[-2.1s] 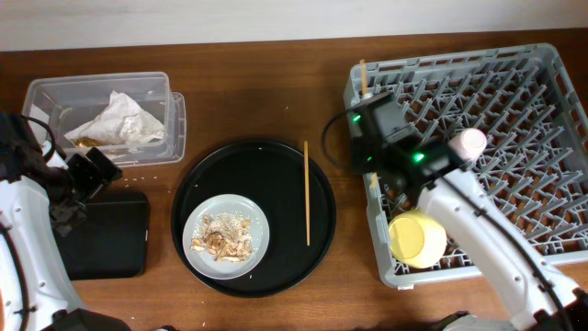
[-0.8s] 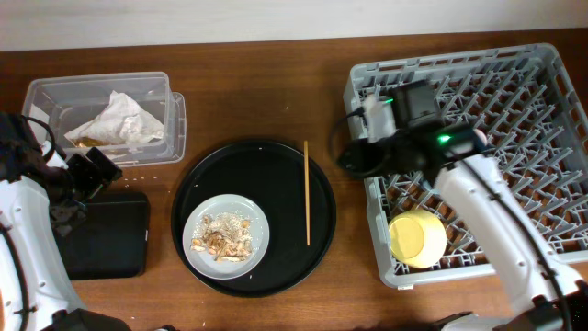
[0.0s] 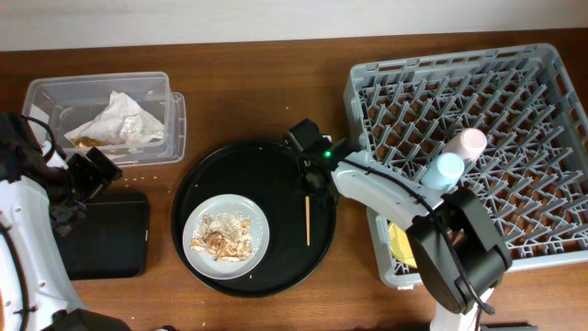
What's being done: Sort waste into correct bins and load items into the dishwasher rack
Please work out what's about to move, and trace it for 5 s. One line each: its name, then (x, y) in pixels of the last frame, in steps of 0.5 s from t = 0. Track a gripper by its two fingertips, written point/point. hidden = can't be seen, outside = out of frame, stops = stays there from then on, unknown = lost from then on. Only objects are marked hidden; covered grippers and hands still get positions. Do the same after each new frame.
wooden chopstick: (307, 193) (307, 193) (310, 199) (361, 153) (381, 149) (379, 158) stops
robot's left gripper: (87, 214)/(121, 175) (87, 214)/(121, 175) (87, 214)/(121, 175) (87, 214)/(121, 175) (87, 214)/(121, 175) (87, 214)/(121, 175) (87, 214)/(121, 175) (87, 214)/(121, 175) (88, 207)/(121, 168) (163, 215)/(194, 180) (233, 217)/(281, 212)
robot's right gripper: (302, 184)/(317, 184) (306, 188)/(311, 188) (312, 191)/(312, 191) (379, 126)/(380, 126) (368, 139)/(393, 135) (391, 140)/(441, 146) (457, 167)/(510, 187) stops

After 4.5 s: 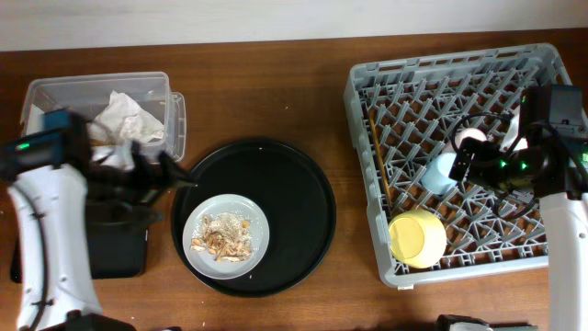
small grey plate: (226, 236) (226, 236) (226, 236) (226, 236) (226, 236) (226, 236) (226, 236) (223, 236) (208, 229) (193, 221) (163, 216)
pile of food scraps: (222, 238) (222, 238) (222, 238) (222, 238) (222, 238) (222, 238) (222, 238) (220, 238) (204, 230) (188, 221) (162, 218)
round black tray: (254, 218) (254, 218) (254, 218) (254, 218) (254, 218) (254, 218) (254, 218) (254, 218) (249, 223) (244, 227) (243, 229)
robot's left gripper: (163, 215)/(194, 180) (233, 217)/(281, 212) (241, 206)/(284, 203) (251, 240)/(279, 235) (259, 232)/(280, 228) (252, 231)/(273, 228) (259, 234)/(275, 233) (262, 236)/(262, 236) (251, 246)/(251, 246) (246, 229)/(246, 229) (193, 189)/(193, 189)

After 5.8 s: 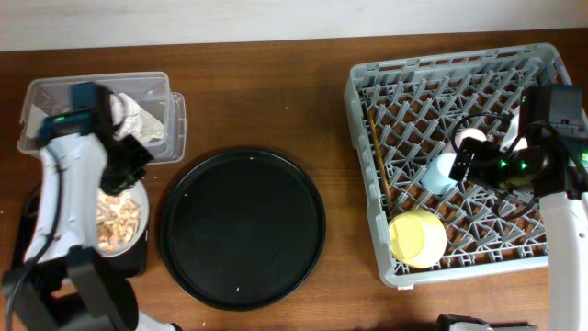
small grey plate: (102, 212) (99, 217) (100, 208) (87, 204) (84, 207) (119, 213) (186, 216) (211, 219) (237, 222) (247, 223) (247, 223)
pile of food scraps: (108, 220) (99, 233) (102, 232) (101, 240) stops
robot's left gripper: (140, 178)/(140, 178) (116, 176)/(116, 176) (97, 169)/(97, 169) (74, 175)/(74, 175) (61, 187)/(61, 187) (84, 193)/(84, 193) (195, 195)/(195, 195) (276, 216)/(282, 216) (247, 219)/(293, 218) (136, 206)/(190, 186) (108, 224)/(162, 197)

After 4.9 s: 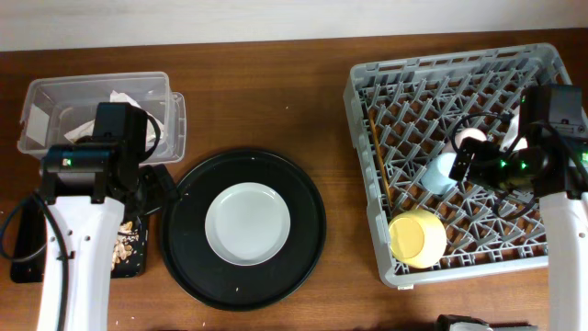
small grey plate: (247, 223) (247, 223) (247, 223) (247, 223) (247, 223) (247, 223) (246, 224) (243, 225) (254, 213) (328, 131) (369, 104)
robot's left gripper: (109, 224)/(162, 197) (86, 249)/(132, 209) (73, 263)/(110, 214) stops
robot's right gripper: (456, 167)/(508, 186) (415, 149)/(453, 169) (288, 208)/(327, 194) (221, 232)/(257, 207) (263, 202)/(305, 193) (280, 203)/(301, 201) (285, 214)/(290, 214) (281, 218)/(285, 218) (287, 219)/(287, 219) (396, 121)/(396, 121) (433, 99)/(433, 99)

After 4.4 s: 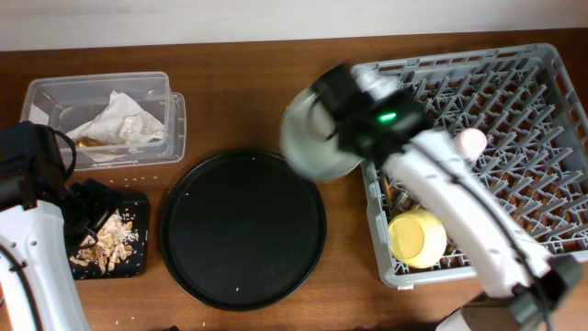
small grey plate: (322, 134) (364, 107) (380, 97) stops
robot's right gripper: (373, 134)/(374, 134) (433, 99)/(434, 99) (421, 100)/(426, 101) (397, 96)/(453, 102) (436, 198)/(501, 204) (438, 206)/(502, 211) (474, 223)/(531, 239) (451, 223)/(500, 238) (404, 209)/(445, 204) (399, 202)/(439, 195) (409, 198)/(449, 195)

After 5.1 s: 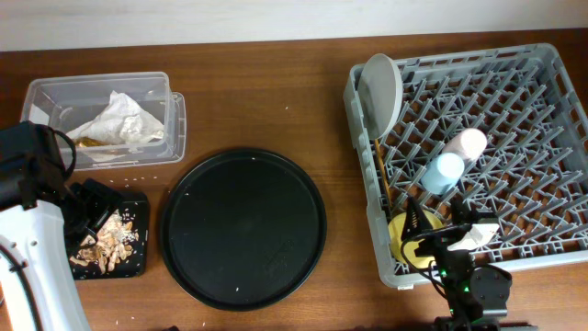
robot's left gripper: (74, 262)/(111, 213) (74, 262)/(111, 213) (74, 262)/(111, 213) (74, 262)/(111, 213) (74, 262)/(111, 213) (82, 262)/(119, 215) (151, 218)/(190, 192) (147, 234)/(187, 211) (148, 231)/(193, 216) (147, 212)/(200, 213) (148, 202)/(202, 205)
robot's right gripper: (413, 198)/(453, 199) (421, 197)/(465, 200) stops

